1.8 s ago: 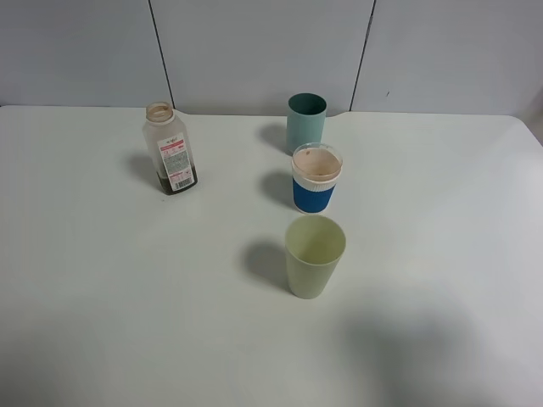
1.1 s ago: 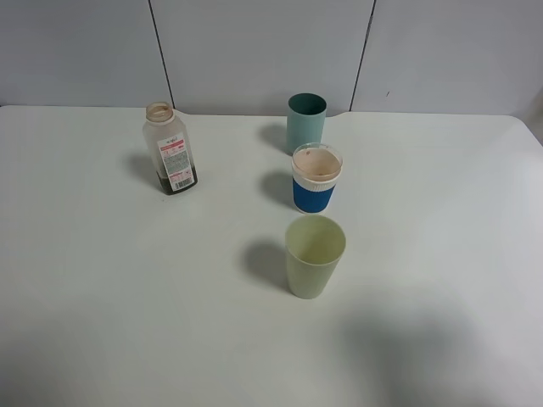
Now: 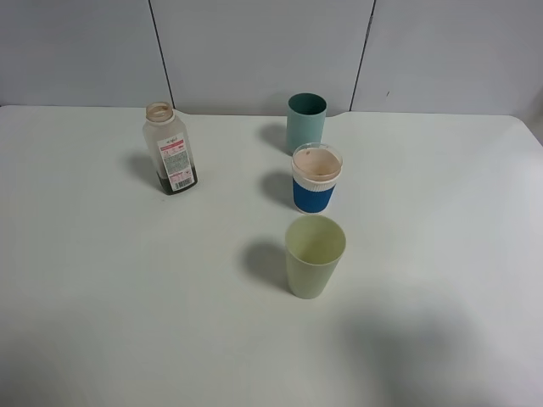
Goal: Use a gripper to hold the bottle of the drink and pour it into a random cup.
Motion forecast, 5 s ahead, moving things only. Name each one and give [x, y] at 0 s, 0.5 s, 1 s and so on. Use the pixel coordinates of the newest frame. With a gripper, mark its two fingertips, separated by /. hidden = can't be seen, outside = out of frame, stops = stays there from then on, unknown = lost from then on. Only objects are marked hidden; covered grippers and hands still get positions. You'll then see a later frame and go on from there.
black two-finger gripper: outside outside outside [86, 132]/[42, 130] [111, 163]/[65, 151] [137, 194]/[89, 173] [149, 186]/[105, 166] [158, 178]/[117, 159] [175, 174]/[136, 154] [200, 170]/[163, 148] [206, 166]/[169, 145]

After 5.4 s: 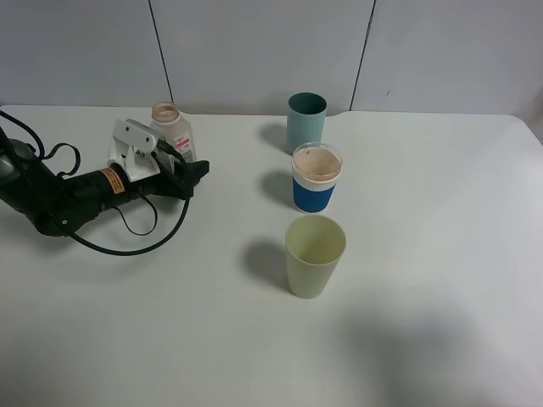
clear drink bottle with pink label: [174, 150] [181, 151] [180, 148] [174, 143] [170, 144] [180, 160] [189, 171] [185, 189] [180, 203] [191, 217] [214, 210]
black two-finger gripper: [209, 166]/[171, 146] [206, 167]/[177, 153] [206, 165]/[176, 151] [202, 160]/[170, 147] [200, 163]/[167, 148] [208, 180]/[174, 165] [217, 193]/[179, 176] [211, 214]/[171, 193] [204, 229]/[164, 204] [211, 245]/[173, 212] [216, 245]/[189, 207]

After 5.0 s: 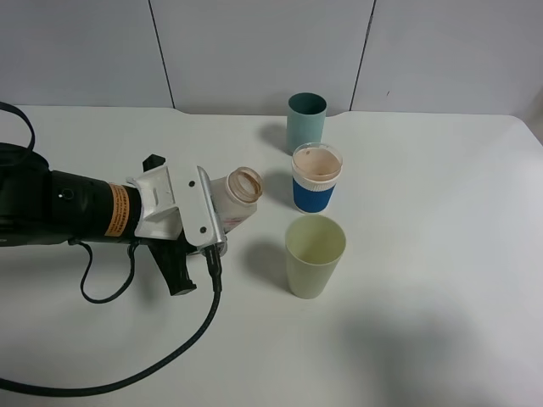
clear drink bottle with pink label: [216, 209] [219, 204] [223, 186] [226, 183] [229, 181] [228, 184] [228, 190] [231, 198] [229, 199] [245, 200] [250, 201]
black two-finger gripper: [216, 245]/[190, 207] [216, 238]/[193, 200] [216, 220]/[194, 181] [217, 216]/[198, 175] [219, 212]/[202, 170] [217, 213]/[203, 170] [217, 217]/[205, 173] [218, 224]/[209, 178] [218, 224]/[210, 178] [232, 224]/[226, 177] [236, 225]/[233, 177]

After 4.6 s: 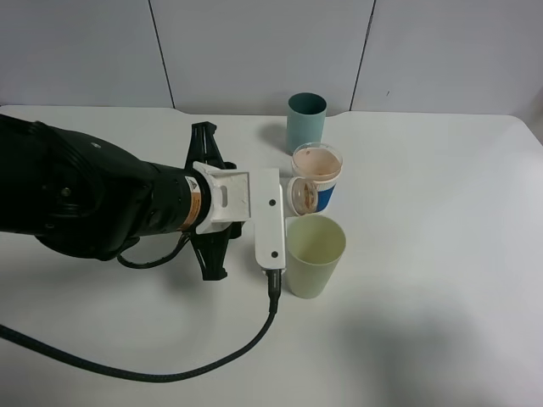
clear drink bottle with pink label: [252, 200] [249, 201] [246, 201] [248, 198] [249, 194] [250, 193] [251, 195] [251, 197] [250, 200] [248, 201] [241, 196]
black two-finger gripper: [238, 225]/[232, 176] [236, 225]/[233, 177] [234, 225]/[234, 177] [235, 221]/[236, 174] [235, 218]/[237, 170] [235, 217]/[239, 169] [235, 218]/[239, 170] [234, 219]/[240, 172] [233, 220]/[241, 174] [231, 221]/[241, 176] [224, 215]/[235, 172]

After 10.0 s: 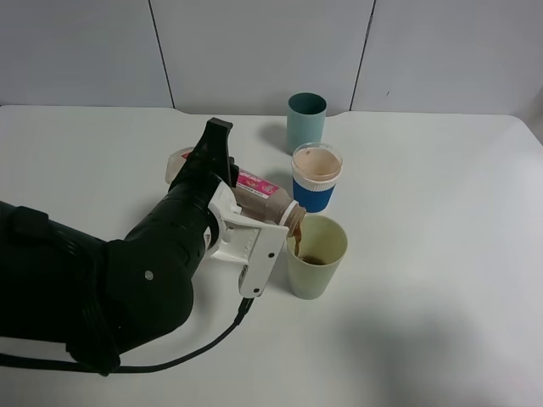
clear drink bottle with pink label: [232, 188] [232, 188] [232, 188] [235, 185] [243, 185] [245, 186] [243, 187] [242, 187] [242, 187] [243, 187] [258, 178]
black two-finger gripper: [216, 204]/[234, 166] [215, 204]/[235, 167] [215, 204]/[235, 167] [218, 201]/[238, 163] [226, 201]/[246, 163] [228, 202]/[250, 165] [226, 201]/[251, 165] [224, 201]/[251, 167] [223, 200]/[252, 168] [224, 201]/[251, 166] [240, 195]/[257, 154]

